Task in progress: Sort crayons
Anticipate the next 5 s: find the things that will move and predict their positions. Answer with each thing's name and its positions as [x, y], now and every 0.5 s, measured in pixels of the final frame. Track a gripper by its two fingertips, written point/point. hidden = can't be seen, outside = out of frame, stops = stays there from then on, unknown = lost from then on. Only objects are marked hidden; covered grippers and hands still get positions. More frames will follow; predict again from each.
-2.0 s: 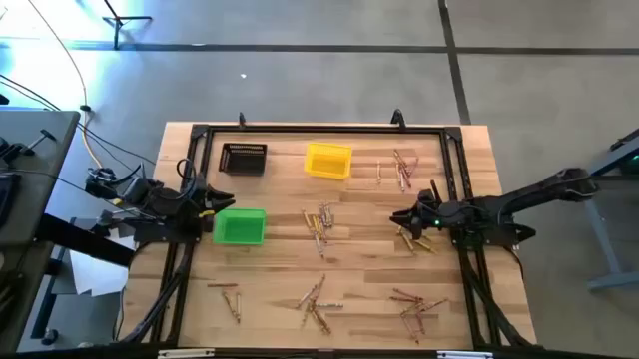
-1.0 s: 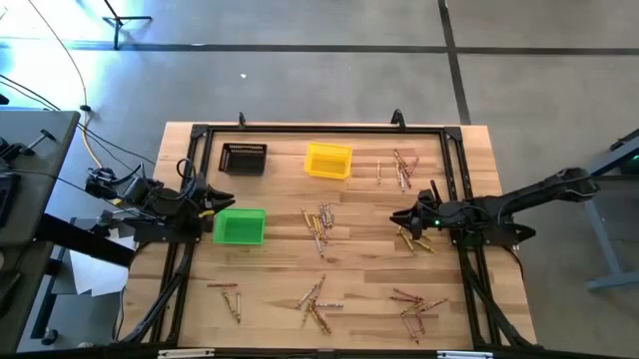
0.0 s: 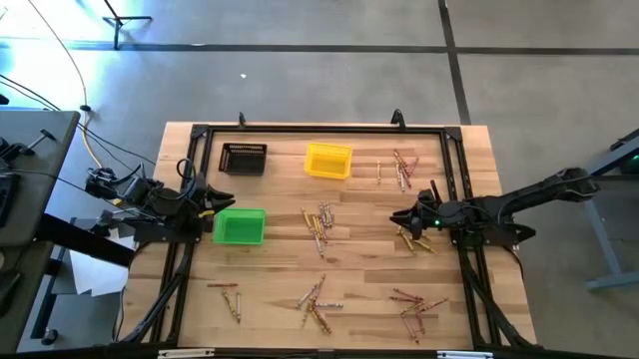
robot's right gripper: [391, 218]/[393, 215] [391, 218]/[393, 215] [391, 218]/[393, 215] [391, 218]/[393, 215] [396, 194]/[400, 192] [399, 186]/[402, 186] [395, 189]/[399, 188] [391, 174]/[397, 173] [371, 169]/[379, 167] stops

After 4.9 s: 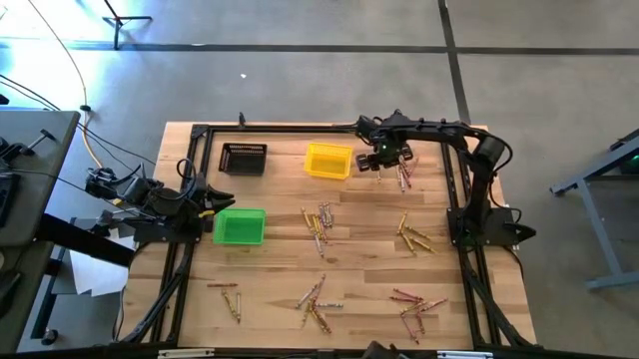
yellow crayon: [378, 172] [378, 172] [377, 171] [377, 158] hidden hidden [327, 170] stops
robot's right gripper: [376, 170]/[383, 169] [375, 174]/[382, 173] [376, 174]/[377, 174] [367, 152]/[368, 152] [343, 150]/[343, 150] [335, 156]/[336, 156] [341, 161]/[345, 159] [386, 170]/[390, 169] [407, 217]/[412, 216] [417, 232]/[421, 230] [419, 237]/[422, 234]

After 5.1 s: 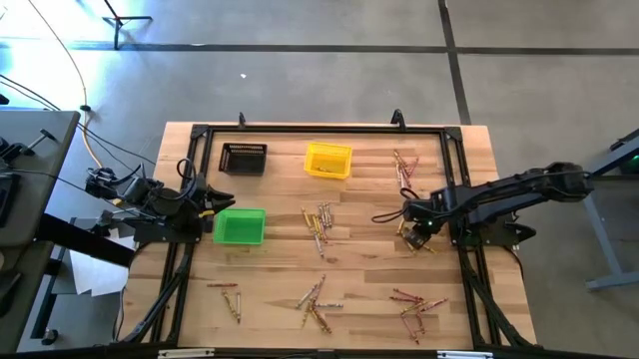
robot's right gripper: [417, 237]/[420, 234] [420, 236]/[420, 235] [418, 229]/[418, 229] [385, 184]/[385, 184] [341, 152]/[342, 152] [328, 162]/[329, 161] [324, 162]/[328, 160] [331, 183]/[335, 181] [330, 207]/[334, 204] [324, 213]/[328, 210] [328, 209]/[333, 207]

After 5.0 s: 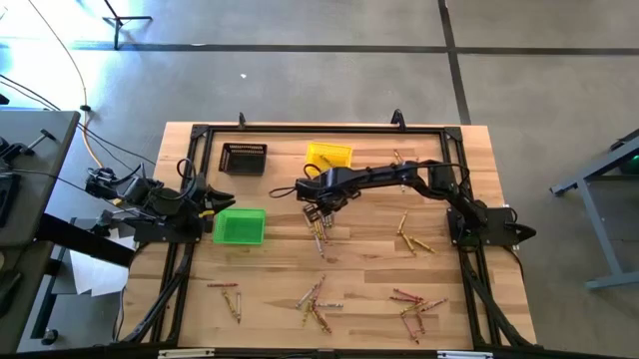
gray crayon: [329, 215] [329, 215] [329, 215] [329, 215] [327, 204] hidden hidden hidden hidden hidden [313, 162]
robot's left gripper: [234, 197]/[235, 201] [234, 197]/[235, 201] [234, 197]/[235, 201] [234, 197]/[235, 201] [234, 197]/[235, 201] [234, 197]/[235, 201] [231, 187]/[233, 190] [228, 174]/[230, 177] [228, 169]/[229, 170] [223, 162]/[224, 162] [221, 159]/[222, 159]
robot's right gripper: [328, 209]/[333, 207] [329, 209]/[333, 207] [325, 217]/[329, 214] [327, 214]/[327, 213] [324, 202]/[324, 202] [319, 171]/[320, 171] [317, 163]/[318, 163] stops

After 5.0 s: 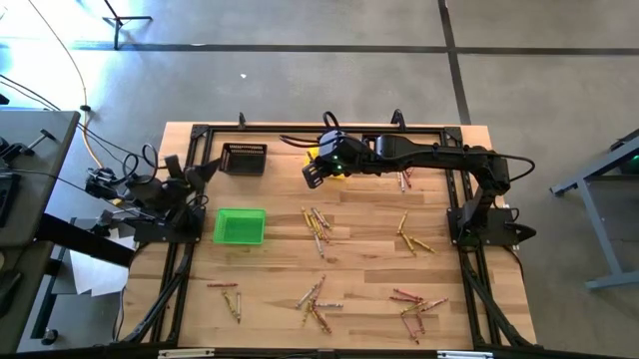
gray crayon: [313, 162] [309, 165] [302, 168] [293, 165] [281, 208] [279, 224] [280, 228] [278, 228] hidden hidden [278, 228]
robot's left gripper: [221, 159]/[222, 159] [233, 173]/[233, 173] [255, 180]/[255, 182] [279, 179]/[281, 181] [291, 181]/[292, 184] [288, 188]/[289, 191] [266, 206]/[267, 209] [274, 215]/[276, 219] [280, 222]/[282, 228] stops
robot's right gripper: [313, 162]/[313, 162] [311, 166]/[311, 166] [303, 170]/[303, 170] [291, 164]/[291, 164] [290, 165]/[292, 163] [317, 179]/[318, 178] [321, 209]/[322, 209] [336, 220]/[336, 220] [362, 215]/[363, 214] [367, 199]/[367, 199] [370, 193]/[371, 192]

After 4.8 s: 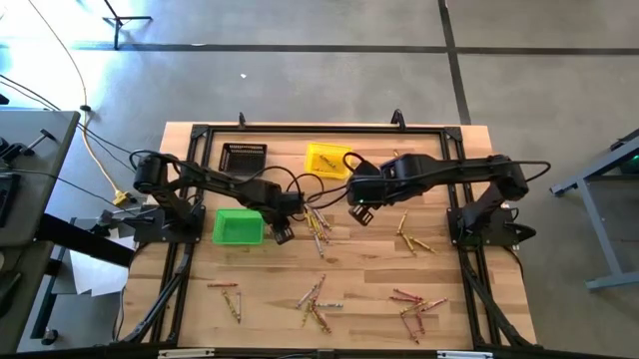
gray crayon: [278, 228] hidden hidden hidden hidden hidden hidden [237, 230] stops
robot's left gripper: [280, 221]/[282, 227] [282, 223]/[282, 224] [295, 212]/[295, 212] [249, 210]/[249, 210] [234, 220]/[234, 221] [236, 219]/[237, 221] [241, 219]/[244, 224] [269, 214]/[271, 218] [271, 208]/[273, 211] [259, 206]/[261, 209] [253, 195]/[254, 198]
robot's right gripper: [369, 194]/[370, 193] [370, 191]/[371, 190] [370, 191]/[371, 190] [370, 189]/[371, 188] [362, 186]/[363, 185] [360, 186]/[361, 185] [359, 186]/[360, 185] [362, 187]/[363, 187] [372, 191]/[373, 190] [343, 205]/[344, 204] [336, 217]/[336, 216]

